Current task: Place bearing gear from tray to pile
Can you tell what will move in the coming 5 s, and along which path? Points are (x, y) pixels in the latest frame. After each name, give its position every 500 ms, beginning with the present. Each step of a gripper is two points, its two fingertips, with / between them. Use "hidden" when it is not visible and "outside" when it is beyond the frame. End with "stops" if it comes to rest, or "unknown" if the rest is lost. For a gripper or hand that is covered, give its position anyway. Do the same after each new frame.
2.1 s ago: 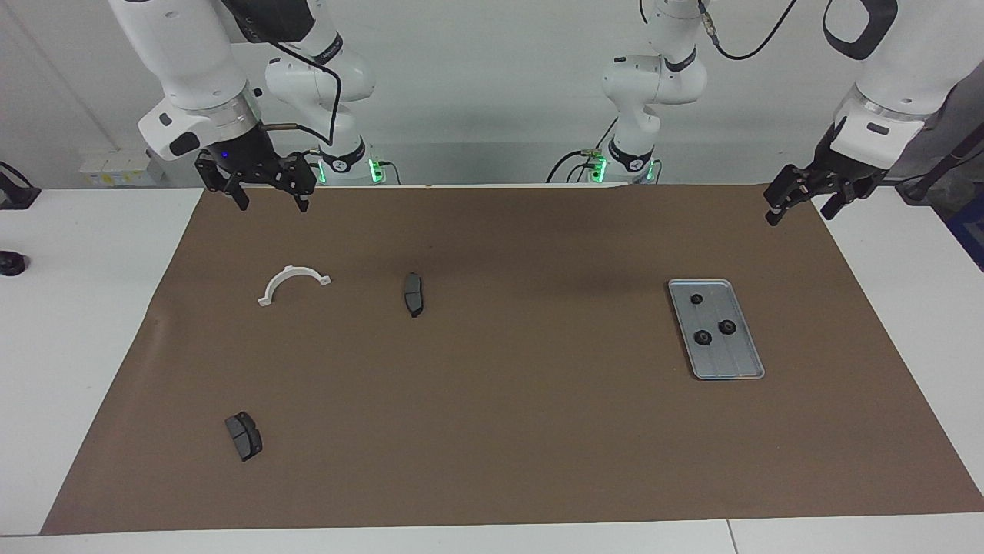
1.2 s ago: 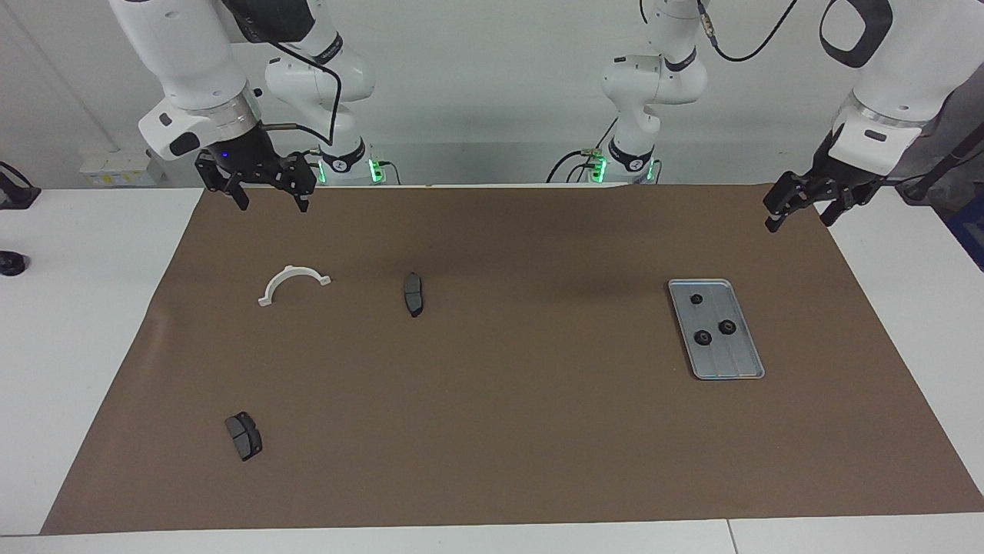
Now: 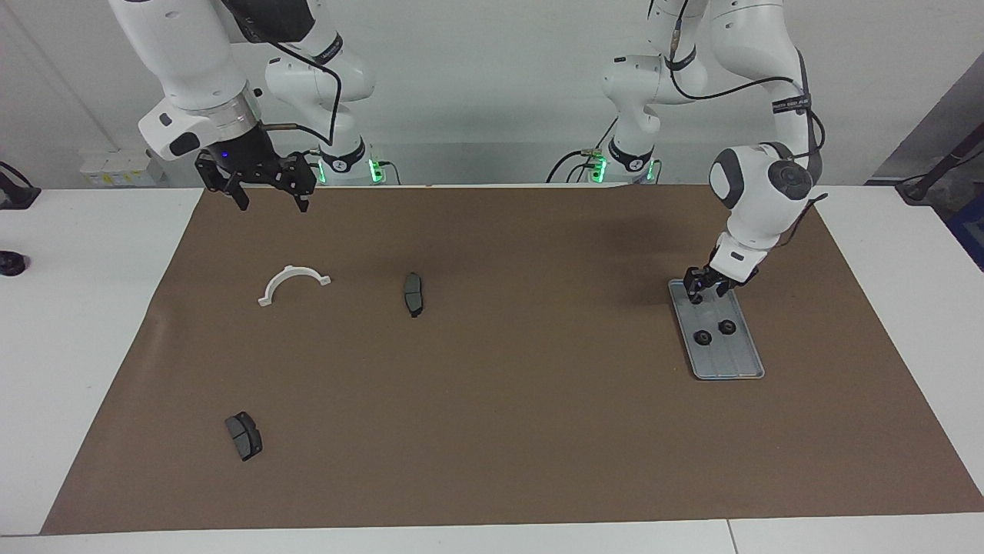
small black bearing gear: (696, 299) (696, 299) (696, 299) (700, 301) (673, 308) (584, 310) (524, 306) stops
robot's left gripper: (692, 299)/(721, 295) (691, 300)/(711, 298) (689, 304)/(706, 302) (692, 304)/(702, 303) (688, 316)/(699, 316) (562, 305)/(572, 304) (512, 312)/(529, 310) (551, 337)/(591, 330) (663, 350)/(703, 344) (697, 345)/(730, 340) (693, 348)/(721, 343)
robot's right gripper: (247, 205)/(302, 207) (247, 205)/(302, 207) (247, 205)/(302, 207) (247, 205)/(302, 207) (247, 205)/(302, 207) (247, 205)/(302, 207) (247, 205)/(302, 207) (247, 205)/(302, 207) (247, 205)/(302, 207) (247, 205)/(303, 207) (320, 226)/(374, 224)

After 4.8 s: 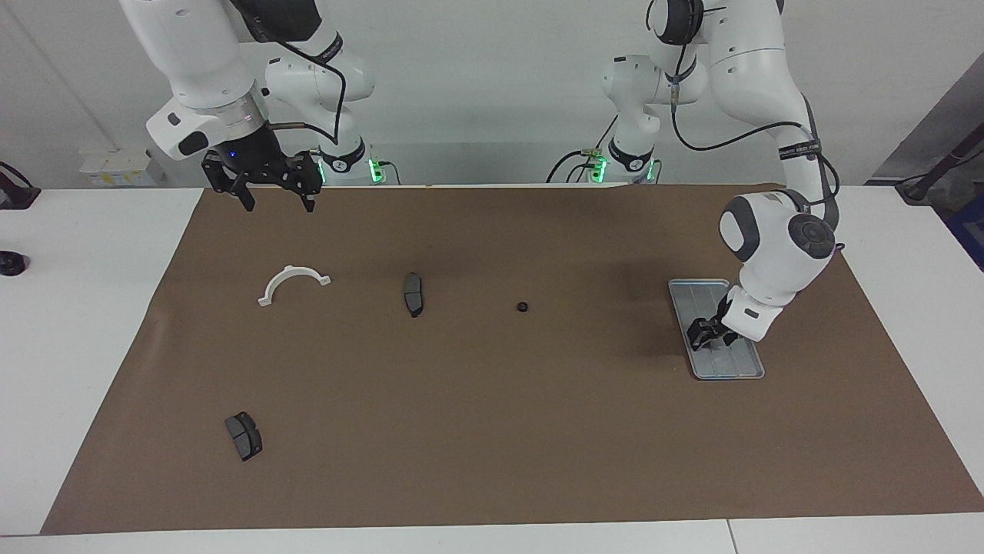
small black bearing gear: (523, 306) (523, 306) (523, 306) (523, 306) (523, 306) (523, 306) (523, 306) (478, 313) (377, 320) (302, 341) (276, 353)
black bearing gear: (703, 337) (703, 337) (703, 337) (703, 337) (703, 337) (703, 337) (714, 342) (672, 343) (558, 316) (517, 313) (509, 314)
robot's left gripper: (694, 349)/(723, 344) (694, 347)/(721, 343) (697, 344)/(719, 340) (694, 340)/(713, 337) (695, 338)/(710, 335) (697, 339)/(711, 336) (712, 342)/(726, 340) (677, 345)/(692, 342) (543, 316)/(558, 315) (503, 307)/(520, 307) (515, 317)/(556, 316)
robot's right gripper: (266, 210)/(322, 210) (382, 240)/(432, 240) (471, 278)/(515, 279) (498, 293)/(538, 294) (507, 303)/(538, 304) (510, 309)/(537, 308) (516, 309)/(528, 309) (482, 315)/(493, 315) (372, 320)/(383, 320) (275, 348)/(286, 347) (259, 356)/(283, 356)

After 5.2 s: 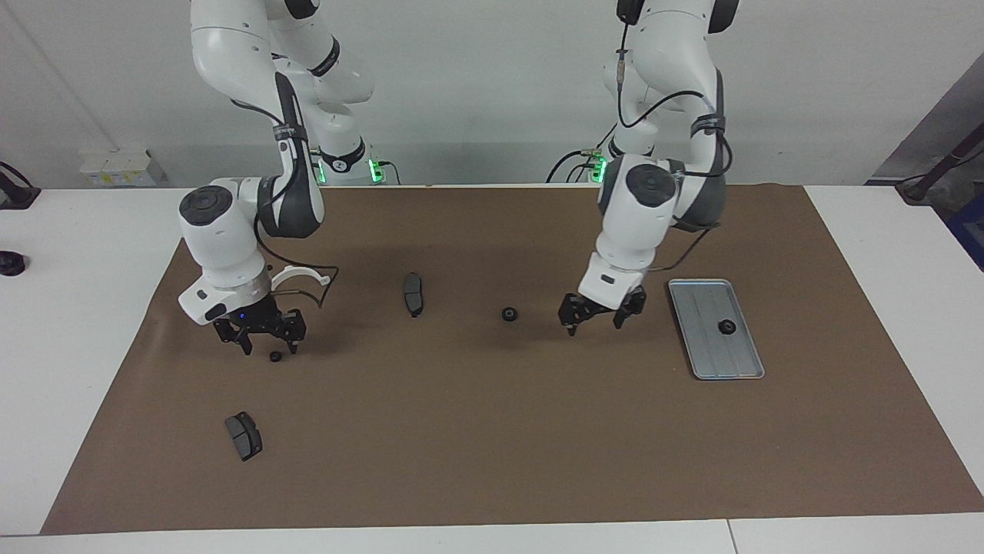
black bearing gear: (509, 314) (509, 314) (509, 314) (509, 314) (509, 314) (511, 314) (493, 321) (421, 320) (360, 319) (342, 322) (341, 323)
black bearing gear: (727, 326) (727, 326) (727, 326) (727, 326) (727, 326) (725, 326) (735, 331) (653, 331) (552, 313) (511, 311) (507, 312)
robot's left gripper: (568, 332)/(610, 326) (691, 337)/(732, 330) (712, 325)/(748, 321) (713, 325)/(744, 321) (713, 328)/(741, 324) (717, 328)/(733, 326) (728, 331)/(742, 329) (668, 339)/(683, 337) (532, 308)/(548, 308) (495, 311)/(518, 312) (569, 338)/(611, 334)
robot's right gripper: (252, 352)/(291, 351) (323, 324)/(371, 324) (425, 306)/(471, 306) (486, 315)/(528, 316) (494, 316)/(533, 317) (504, 318)/(522, 319) (495, 324)/(510, 325) (413, 324)/(429, 325) (348, 321)/(364, 321) (330, 323)/(349, 323) (328, 315)/(372, 314)

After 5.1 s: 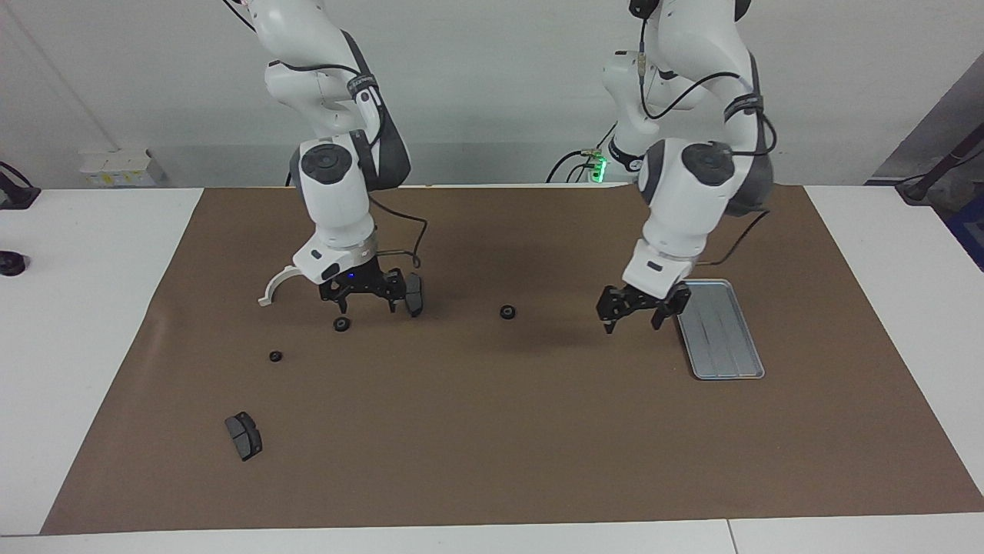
black bearing gear: (507, 312) (507, 312) (507, 312) (507, 312) (508, 313) (452, 339) (373, 374) (337, 395) (325, 409) (320, 417) (320, 417)
robot's left gripper: (610, 330)/(653, 327) (711, 280)/(754, 278) (736, 213)/(786, 210) (728, 222)/(779, 219) (726, 225)/(777, 223) (727, 226)/(778, 224) (733, 233)/(784, 232) (736, 237)/(788, 236) (736, 239)/(788, 237) (735, 228)/(788, 228) (735, 221)/(788, 220)
robot's right gripper: (346, 310)/(391, 309) (441, 295)/(485, 292) (494, 306)/(535, 304) (495, 313)/(531, 311) (504, 315)/(518, 314) (456, 338)/(473, 339) (358, 377)/(375, 378) (315, 407)/(332, 409) (290, 403)/(336, 408) (264, 319)/(318, 323) (259, 235)/(314, 235)

